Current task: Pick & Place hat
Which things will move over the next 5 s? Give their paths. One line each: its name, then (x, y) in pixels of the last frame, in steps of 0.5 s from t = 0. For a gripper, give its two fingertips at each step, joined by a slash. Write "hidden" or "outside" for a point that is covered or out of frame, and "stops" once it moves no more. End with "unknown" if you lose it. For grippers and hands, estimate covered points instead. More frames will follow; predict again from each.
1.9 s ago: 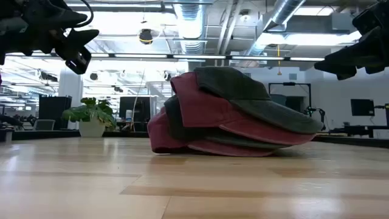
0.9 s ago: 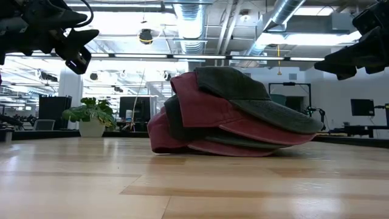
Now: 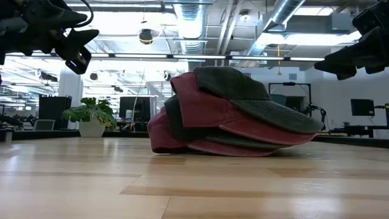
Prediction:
robot's left gripper: (97, 34)/(87, 21) (99, 3)/outside outside (147, 4)/outside (176, 45)/(173, 41) (180, 66)/(178, 71) (184, 66)/(183, 70) (191, 82)/(190, 87) (197, 87)/(195, 92) (198, 85)/(196, 90) (200, 78)/(199, 83)
robot's right gripper: (322, 61)/(313, 66) (322, 61)/(313, 66) (320, 44)/(312, 47) outside outside outside stops

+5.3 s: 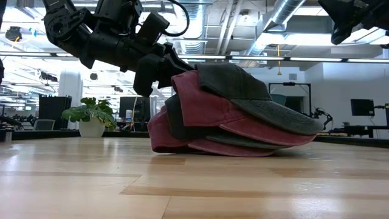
dark gray baseball cap: (251, 98) (251, 97) (251, 96) (252, 95) (252, 96) (251, 94) (248, 89) (231, 72) (209, 51) (204, 45) (190, 36)
robot's left gripper: (201, 75)/(200, 80) (202, 70)/(199, 79) (207, 61)/(204, 71) (207, 61)/(205, 70) (207, 62)/(205, 67) (206, 64)/(206, 64) (208, 55)/(208, 55) (209, 37)/(209, 37) (198, 6)/(199, 6) (192, 4)/(192, 5) outside

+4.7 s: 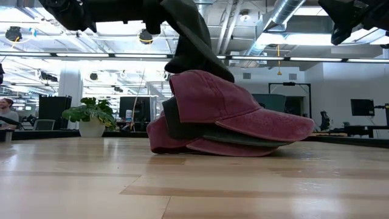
dark gray baseball cap: (197, 44) (186, 32) (182, 34) (172, 45) (165, 58) (169, 71) (172, 85) (173, 87) (173, 89) (174, 91) (174, 92)
robot's left gripper: (188, 4)/(188, 5) outside outside (169, 10)/(169, 10) (164, 27)/(164, 27) (169, 50)/(169, 50) (172, 62)/(172, 62) (174, 63)/(174, 63) (172, 70)/(172, 70) (172, 70)/(172, 70) (170, 71)/(171, 73)

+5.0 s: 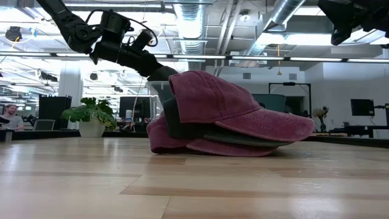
robot's left gripper: (170, 71)/(171, 73) (173, 70)/(174, 72) (163, 66)/(165, 68) (162, 40)/(164, 39) (176, 44)/(173, 42) (177, 46)/(173, 42) (146, 58)/(138, 51) (135, 56)/(125, 51) (153, 73)/(147, 73) (162, 81)/(156, 82) (161, 85)/(154, 86)
robot's right gripper: outside/(319, 3) outside/(319, 4) outside/(319, 6) outside/(319, 6) outside/(318, 6) outside/(318, 8) (324, 11)/(312, 23) (322, 9)/(310, 24) (329, 0)/(315, 15) outside/(317, 2) outside/(317, 3)

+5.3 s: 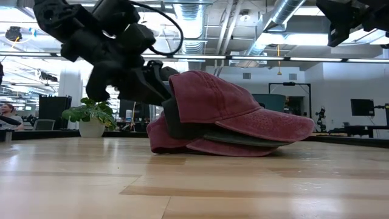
maroon baseball cap: (233, 106) (233, 106) (233, 106) (234, 107) (236, 107) (241, 106) (245, 105) (245, 105) (245, 104) (240, 94) (236, 88)
dark gray baseball cap: (218, 121) (218, 121) (218, 121) (218, 121) (219, 120) (224, 118) (227, 117) (227, 116) (227, 112) (221, 99) (215, 74)
maroon baseball cap: (207, 133) (207, 133) (207, 133) (207, 133) (208, 132) (212, 130) (215, 130) (215, 131) (216, 131) (212, 131) (196, 132)
robot's left gripper: (173, 100)/(166, 105) (169, 104)/(161, 108) (169, 104)/(161, 108) (169, 98)/(159, 107) (180, 102)/(172, 113) (182, 88)/(175, 99) (185, 83)/(177, 93) (188, 83)/(180, 91) (186, 83)/(186, 84) (190, 69)/(190, 69) (187, 21)/(187, 21)

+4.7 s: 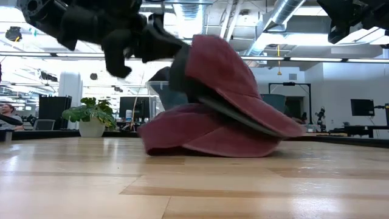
dark gray baseball cap: (174, 93) (174, 93) (174, 93) (174, 93) (174, 93) (174, 93) (174, 94) (174, 97) (174, 100) (174, 102) (174, 103)
maroon baseball cap: (237, 88) (236, 88) (235, 88) (233, 89) (239, 106) (242, 117) stops
dark gray baseball cap: (218, 91) (214, 63) (209, 34) (205, 6) (196, 29) (189, 45) (187, 57) (190, 74) (188, 82) (187, 89) (187, 92)
maroon baseball cap: (209, 131) (187, 132) (165, 132) (142, 133) stops
robot's left gripper: (191, 48)/(190, 49) (191, 9)/(191, 9) outside outside outside (186, 12)/(186, 12) (183, 21)/(183, 21) (199, 46)/(199, 46) (195, 51)/(195, 51) (187, 65)/(187, 65) (184, 68)/(184, 72)

